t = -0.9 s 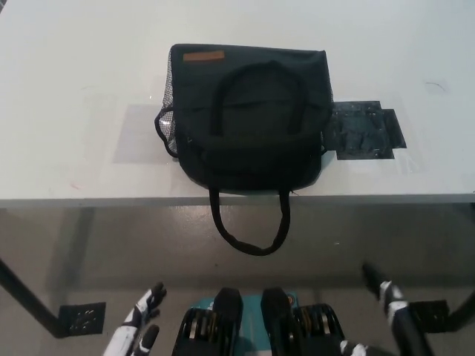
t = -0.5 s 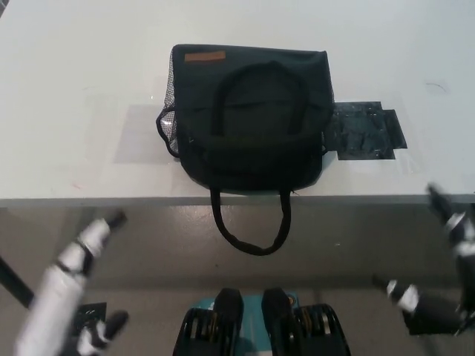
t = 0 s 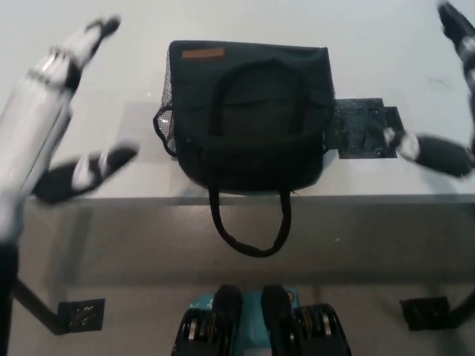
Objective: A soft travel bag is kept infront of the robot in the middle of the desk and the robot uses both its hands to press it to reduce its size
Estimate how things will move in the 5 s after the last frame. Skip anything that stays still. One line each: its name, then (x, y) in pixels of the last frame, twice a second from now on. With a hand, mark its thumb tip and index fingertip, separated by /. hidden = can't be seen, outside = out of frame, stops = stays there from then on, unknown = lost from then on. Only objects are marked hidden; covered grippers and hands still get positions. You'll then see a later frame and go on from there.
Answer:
black soft travel bag: (249, 119) (249, 119) (249, 119) (249, 119) (249, 119) (248, 123) (248, 142) (249, 150) (252, 148) (251, 135) (251, 132)
left robot hand: (137, 150)/(117, 19) (240, 1)/(197, 0) (258, 38)/(228, 0) (254, 37)/(225, 0) (254, 30)/(222, 0) (243, 54)/(210, 18) (244, 125)/(205, 93) (247, 139)/(206, 106) (250, 137)/(210, 104) (243, 82)/(209, 39) (208, 21)/(165, 0)
right robot hand: (370, 131)/(442, 4) (285, 42)/(341, 0) (274, 62)/(296, 0) (277, 75)/(302, 0) (277, 76)/(305, 0) (275, 90)/(302, 18) (263, 137)/(298, 88) (263, 147)/(299, 102) (269, 144)/(304, 99) (304, 68)/(346, 19) (355, 14)/(421, 0)

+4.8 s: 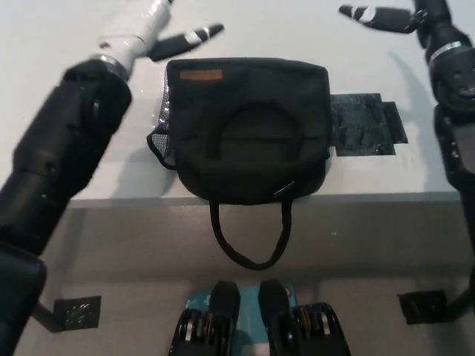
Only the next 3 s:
left robot hand: (223, 27)/(179, 0) (186, 12)/(144, 0) (184, 179)/(159, 127) (178, 268)/(173, 224) (174, 304)/(181, 275) stops
right robot hand: (340, 10)/(405, 0) (378, 20)/(445, 0) (379, 162)/(446, 79) (359, 271)/(414, 191) (345, 326)/(391, 259) (347, 323)/(393, 256) (348, 323)/(394, 255)

